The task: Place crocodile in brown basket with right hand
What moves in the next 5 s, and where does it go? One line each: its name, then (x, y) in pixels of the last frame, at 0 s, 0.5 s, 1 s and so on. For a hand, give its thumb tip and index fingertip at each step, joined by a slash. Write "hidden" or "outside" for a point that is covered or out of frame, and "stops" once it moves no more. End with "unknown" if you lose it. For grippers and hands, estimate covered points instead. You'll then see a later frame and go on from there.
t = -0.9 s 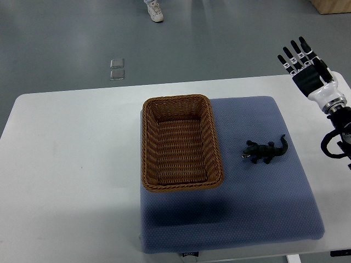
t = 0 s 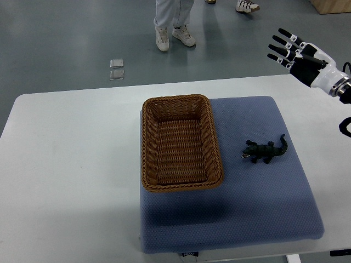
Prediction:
dark toy crocodile: (265, 151) (265, 151) (265, 151) (265, 151) (266, 151) (267, 153) (269, 155) (273, 151) (278, 130) (271, 97) (224, 103)
right robot hand: (305, 47)/(280, 30) (294, 79)/(270, 50) (289, 115)/(264, 81) (286, 145)/(260, 114) (279, 158)/(256, 131) (274, 159)/(255, 138) (268, 159)/(255, 146) (268, 155)/(257, 145) (273, 134)/(262, 125) (266, 100)/(253, 92) (218, 107)/(206, 100)

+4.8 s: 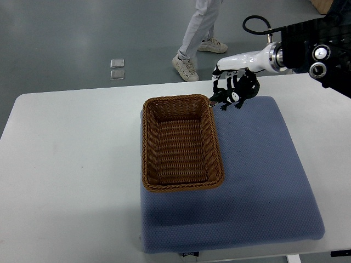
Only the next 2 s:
dark toy crocodile: (234, 96) (208, 115) (182, 134) (182, 143) (183, 144)
right robot hand: (229, 100)/(216, 92) (202, 119)/(190, 111) (175, 137)/(165, 130) (180, 142)/(161, 118) (175, 97)/(163, 62)

